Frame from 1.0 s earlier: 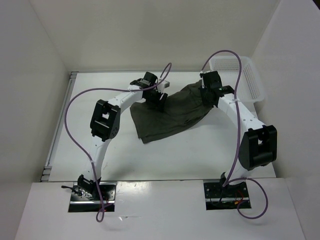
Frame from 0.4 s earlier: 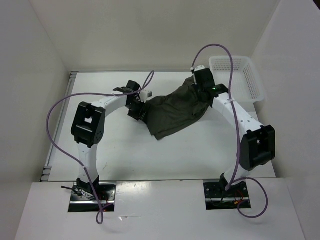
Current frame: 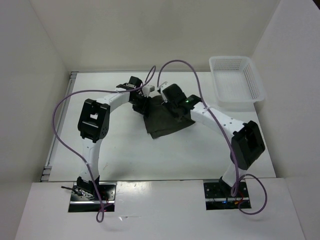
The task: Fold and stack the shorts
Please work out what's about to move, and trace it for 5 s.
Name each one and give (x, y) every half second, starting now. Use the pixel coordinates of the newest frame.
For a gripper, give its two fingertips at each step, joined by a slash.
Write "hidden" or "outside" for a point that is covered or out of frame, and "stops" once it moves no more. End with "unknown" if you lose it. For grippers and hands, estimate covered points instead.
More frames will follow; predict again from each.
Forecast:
dark olive shorts: (166, 118) (160, 119) (156, 117) (156, 116) stops
robot's left gripper: (145, 115)/(148, 116) (143, 111)/(147, 112) (116, 104)/(124, 104) (135, 117)/(143, 120) (139, 125)/(140, 125) (135, 126)/(135, 126) (120, 129)/(129, 130) (129, 109)/(136, 110) (135, 105)/(141, 106) (130, 98)/(140, 101) (141, 125)/(150, 129)
robot's right gripper: (175, 111)/(176, 110) (147, 120)/(152, 117) (137, 117)/(144, 109) (168, 129)/(175, 121) (174, 129)/(181, 123) (173, 129)/(177, 126) (170, 135)/(177, 127) (170, 123)/(173, 118) (161, 129)/(161, 129) (158, 108)/(158, 108) (174, 104)/(174, 104)

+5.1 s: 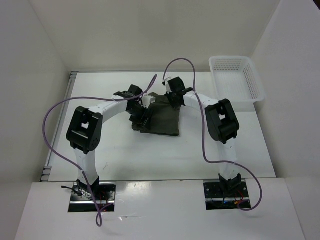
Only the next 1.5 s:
robot's left gripper: (141, 126)/(150, 130) (141, 123)/(152, 129) (95, 99)/(112, 102) (83, 119)/(100, 119)
robot's right gripper: (175, 105)/(175, 105) (173, 87)/(178, 84) (200, 100)/(216, 90) (215, 119)/(232, 110)

